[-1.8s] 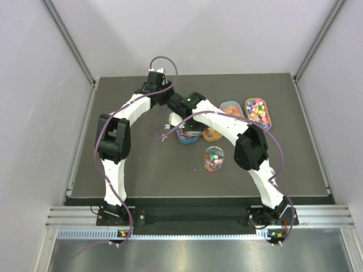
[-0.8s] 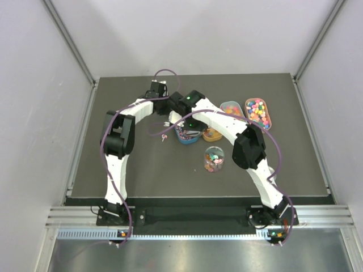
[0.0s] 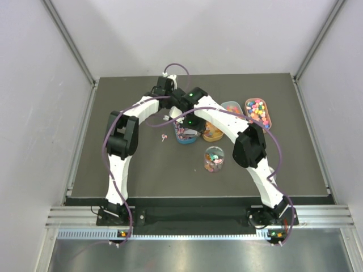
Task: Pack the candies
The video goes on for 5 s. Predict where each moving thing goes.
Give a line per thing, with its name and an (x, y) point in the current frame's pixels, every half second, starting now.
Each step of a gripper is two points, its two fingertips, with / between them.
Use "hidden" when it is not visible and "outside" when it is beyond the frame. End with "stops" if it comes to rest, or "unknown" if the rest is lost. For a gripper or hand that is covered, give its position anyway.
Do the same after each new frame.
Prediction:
metal scoop: (192, 132) (191, 132) (191, 132) (191, 132) (192, 131) (191, 132) (190, 133) (189, 133) (188, 133) (185, 130) (181, 126)
robot's left gripper: (178, 107)/(180, 107) (177, 107)/(181, 107) (173, 108)/(179, 109) (173, 111)/(176, 111) (175, 112)/(175, 112) (172, 114)/(172, 114) (167, 119)/(167, 119) (166, 120)/(166, 120) (163, 123)/(163, 123) stops

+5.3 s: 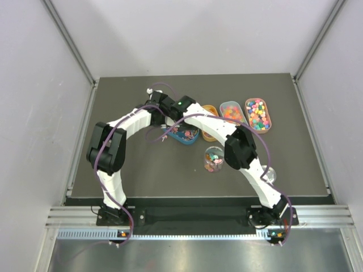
blue tray of lollipops: (181, 129) (184, 130) (185, 131) (181, 130) (178, 130) (175, 131) (172, 132) (173, 132) (175, 131) (177, 132) (180, 133)
metal scoop: (180, 126) (184, 130) (184, 131) (180, 131) (176, 131) (173, 132) (170, 133) (170, 133) (172, 132) (174, 133) (176, 134)
robot's left gripper: (162, 124)/(162, 124) (163, 125)/(163, 125) (166, 125)/(166, 125) (160, 124)/(160, 124) (155, 130)/(155, 130) (155, 129)/(155, 129) (153, 132)/(153, 132) (155, 132)/(155, 132) (157, 130)/(157, 130) (158, 130)/(158, 130) (160, 131)/(160, 131)
robot's right gripper: (202, 125)/(202, 124) (208, 129)/(208, 128) (208, 131)/(208, 130) (202, 133)/(202, 132) (199, 136)/(200, 135) (202, 132)/(202, 131) (198, 129)/(198, 127) (197, 134)/(197, 133) (198, 136)/(198, 134) (199, 136)/(199, 135) (202, 137)/(202, 136)

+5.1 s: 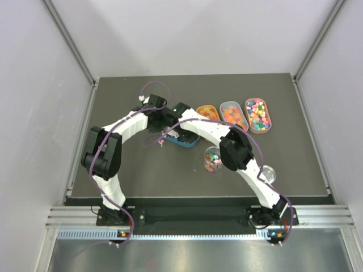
blue tray of lollipops: (180, 133) (183, 132) (185, 131) (186, 129) (186, 127) (186, 126) (186, 127) (192, 129) stops
metal scoop: (177, 134) (179, 130) (180, 128) (183, 126) (195, 118) (213, 106) (234, 100) (246, 104) (251, 114) (258, 111) (272, 112)
robot's left gripper: (161, 131)/(161, 131) (164, 124)/(164, 124) (166, 126)/(166, 126) (167, 124)/(167, 124) (170, 118)/(170, 118) (173, 113)/(173, 113) (176, 113)/(176, 113) (177, 116)/(182, 118) (183, 89)/(192, 93) (194, 92)/(202, 95) (210, 89)/(217, 92)
robot's right gripper: (203, 137)/(203, 136) (208, 129)/(208, 127) (209, 131)/(209, 130) (205, 132)/(205, 131) (211, 132)/(211, 131) (226, 110)/(226, 109) (247, 108)/(248, 107) (258, 113)/(259, 112) (266, 127)/(267, 126) (270, 120)/(270, 119) (290, 123)/(291, 122)

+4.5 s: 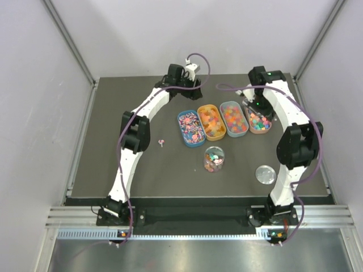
metal scoop: (258, 110) (273, 112) (265, 90) (248, 106) (241, 111) (241, 109) (247, 109) (241, 121) (228, 111) (225, 107) (225, 108)
robot's left gripper: (195, 92)/(202, 96) (210, 89)/(217, 92) (220, 89)/(228, 90) (225, 94)/(232, 96) (231, 104)/(231, 104) (233, 103)/(233, 103) (236, 104)/(236, 104) (229, 112)/(229, 112) (213, 103)/(213, 103) stops
robot's right gripper: (271, 120)/(272, 119) (290, 123)/(291, 123) (275, 108)/(276, 107) (260, 123)/(261, 122) (256, 123)/(257, 122) (258, 122)/(259, 120) (262, 123)/(263, 122) (257, 128)/(262, 122) (253, 126)/(265, 113) (243, 115)/(251, 103) (243, 110)/(248, 98)

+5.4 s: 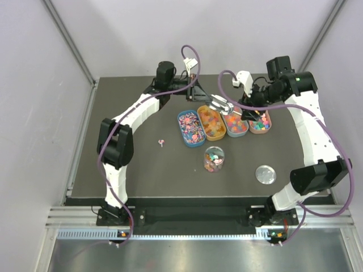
robot's right gripper: (242, 118)/(246, 107) (244, 140)/(250, 129) (240, 125)/(249, 116) (237, 117)/(244, 110) (234, 124)/(241, 116) (233, 118)/(237, 111) (231, 117)/(236, 109) (230, 118)/(235, 110) (230, 118)/(234, 111) (230, 114)/(233, 110) (231, 112)/(232, 110)

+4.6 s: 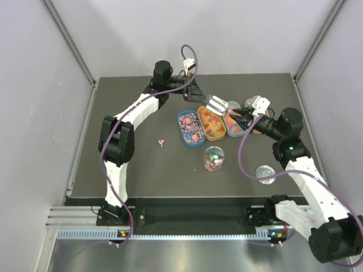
pink tray of colourful candies: (258, 116) (258, 116) (258, 116) (258, 116) (258, 116) (258, 116) (258, 116) (257, 115) (254, 115) (248, 119) (247, 119)
metal scoop: (222, 107) (225, 105) (234, 106) (258, 113) (265, 124) (265, 125) (266, 120) (264, 112) (255, 112) (249, 118) (250, 117)
robot's left gripper: (210, 101)/(210, 101) (210, 100)/(210, 100) (207, 86)/(211, 87) (205, 90)/(213, 94) (216, 80)/(223, 85) (231, 95)/(239, 101) (231, 88)/(239, 94) (235, 89)/(243, 95) (230, 92)/(238, 97) (228, 94)/(235, 99) (229, 102)/(235, 107)
robot's right gripper: (230, 114)/(233, 110) (231, 112)/(232, 110) (244, 103)/(245, 102) (264, 112)/(266, 111) (271, 125)/(273, 124) (271, 122)/(273, 121) (271, 118)/(273, 118) (269, 109)/(270, 109) (256, 108)/(257, 108) (250, 115)/(251, 114) (253, 112)/(254, 111)

